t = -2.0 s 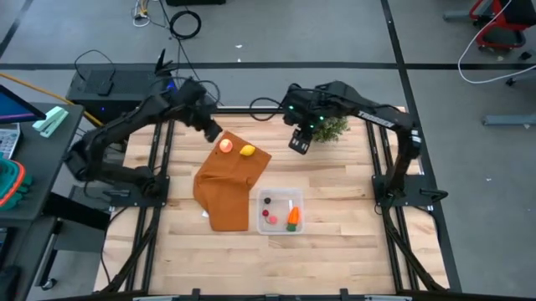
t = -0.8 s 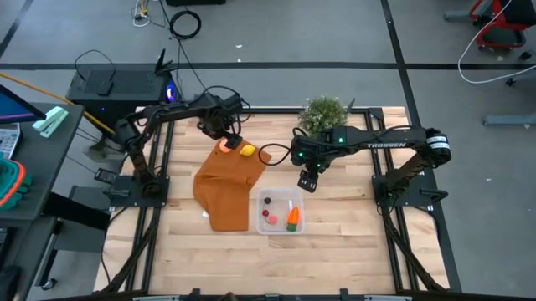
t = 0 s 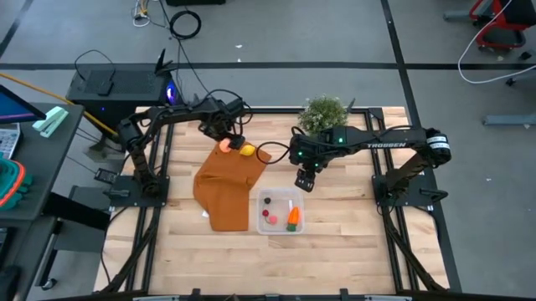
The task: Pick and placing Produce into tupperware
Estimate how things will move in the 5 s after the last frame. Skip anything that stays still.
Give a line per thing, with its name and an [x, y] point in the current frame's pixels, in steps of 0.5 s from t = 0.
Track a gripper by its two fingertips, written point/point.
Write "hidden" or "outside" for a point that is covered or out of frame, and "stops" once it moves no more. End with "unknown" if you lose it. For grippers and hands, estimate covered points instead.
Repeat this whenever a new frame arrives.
red-yellow toy peach: [225, 145] [225, 145] [225, 145] [225, 145] [226, 144] [229, 140] [233, 136] [255, 153] [266, 179] hidden hidden
robot's left gripper: [219, 139]/[233, 146] [219, 141]/[233, 148] [221, 144]/[235, 152] [222, 144]/[235, 151] [223, 144]/[233, 150] [224, 138]/[233, 145] [237, 139]/[244, 148] [251, 149]/[256, 160] [262, 176]/[265, 189] [272, 195]/[275, 208] [278, 193]/[280, 206]
robot's right gripper: [299, 179]/[302, 170] [296, 178]/[299, 169] [295, 178]/[299, 169] [294, 177]/[297, 169] [294, 177]/[297, 169] [294, 177]/[297, 169] [311, 167]/[315, 159] [334, 140]/[341, 135] [338, 133]/[345, 128] stops

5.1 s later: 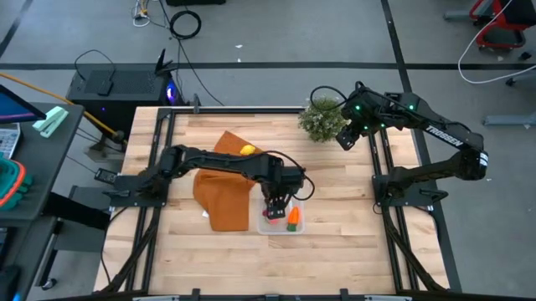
robot's left gripper: [278, 194]/[280, 207] [279, 194]/[281, 208] [280, 198]/[282, 211] [279, 196]/[280, 209] [279, 199]/[279, 213] [277, 201]/[277, 214] [277, 201]/[278, 216] [280, 198]/[280, 216] [274, 180]/[276, 198] [264, 148]/[270, 164] [270, 141]/[275, 153]

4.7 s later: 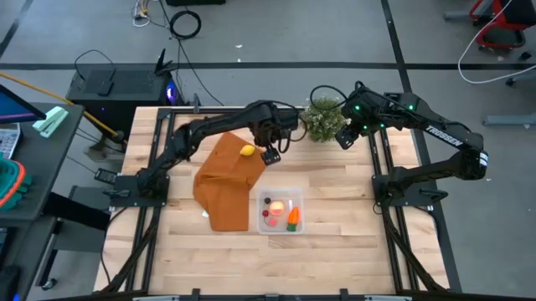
robot's left gripper: [262, 142]/[268, 157] [285, 143]/[290, 155] [316, 164]/[319, 173] [306, 165]/[309, 171] [257, 149]/[259, 153] [243, 146]/[245, 150] [246, 142]/[247, 147] [250, 148]/[251, 153] [251, 154]/[251, 159] [244, 141]/[245, 146] [242, 146]/[247, 158]
robot's right gripper: [340, 134]/[347, 128] [340, 133]/[347, 127] [348, 131]/[355, 125] [355, 126]/[363, 121] [350, 123]/[357, 118] [337, 126]/[345, 121] stops

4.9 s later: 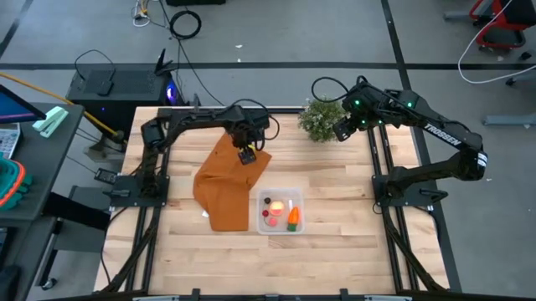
yellow toy lemon: [247, 150] [247, 150] [247, 150] [247, 150] [247, 150] [247, 150] [247, 150] [246, 150] [245, 150] [243, 150] [249, 172]
robot's left gripper: [242, 145]/[246, 155] [244, 144]/[249, 158] [247, 143]/[252, 159] [247, 144]/[253, 160] [248, 144]/[253, 160] [249, 144]/[253, 158] [249, 145]/[253, 157] [249, 145]/[252, 155] [245, 145]/[248, 155] [245, 143]/[248, 154] [257, 162]/[259, 174]
robot's right gripper: [339, 126]/[346, 121] [339, 126]/[346, 121] [338, 126]/[346, 121] [338, 126]/[346, 121] [338, 126]/[346, 121] [338, 126]/[346, 121] [338, 126]/[346, 122] [338, 126]/[346, 122] [338, 126]/[346, 121] [339, 127]/[347, 121] [359, 116]/[367, 113]

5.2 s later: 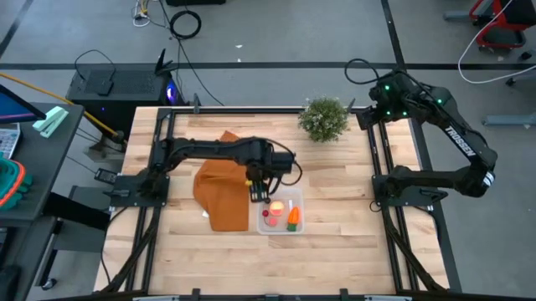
yellow toy lemon: [252, 181] hidden [266, 214] stops
red toy cherry: [265, 213] [265, 220] stops
robot's left gripper: [258, 175]/[259, 186] [270, 192]/[271, 203] [272, 187]/[274, 197] [282, 185]/[283, 195] [346, 183]/[346, 187] [323, 125]/[322, 125] [295, 134]/[295, 135] [255, 139]/[255, 139] [227, 139]/[227, 140] [210, 141]/[210, 141] [207, 145]/[207, 145]
robot's right gripper: [363, 116]/[371, 112] [363, 115]/[371, 111] [362, 116]/[370, 112] [361, 117]/[369, 113] [373, 120]/[381, 115] [380, 121]/[388, 118] [379, 121]/[388, 118] [379, 121]/[387, 118] [375, 119]/[384, 116] stops

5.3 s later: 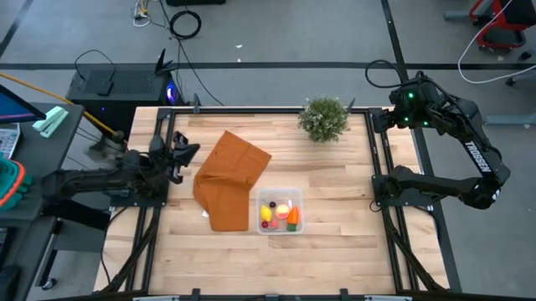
robot's left gripper: [200, 145]/[200, 145] [201, 148]/[201, 148] [192, 141]/[192, 141] [186, 138]/[186, 138] [198, 156]/[198, 156] [207, 169]/[207, 170] [210, 175]/[209, 176] stops
robot's right gripper: [375, 117]/[384, 115] [375, 117]/[384, 115] [376, 116]/[385, 114] [376, 116]/[385, 114] [376, 116]/[385, 114] [376, 116]/[385, 114] [376, 117]/[385, 114] [404, 119]/[404, 119] [414, 119]/[414, 119] [382, 109]/[382, 109] [371, 111]/[371, 111]

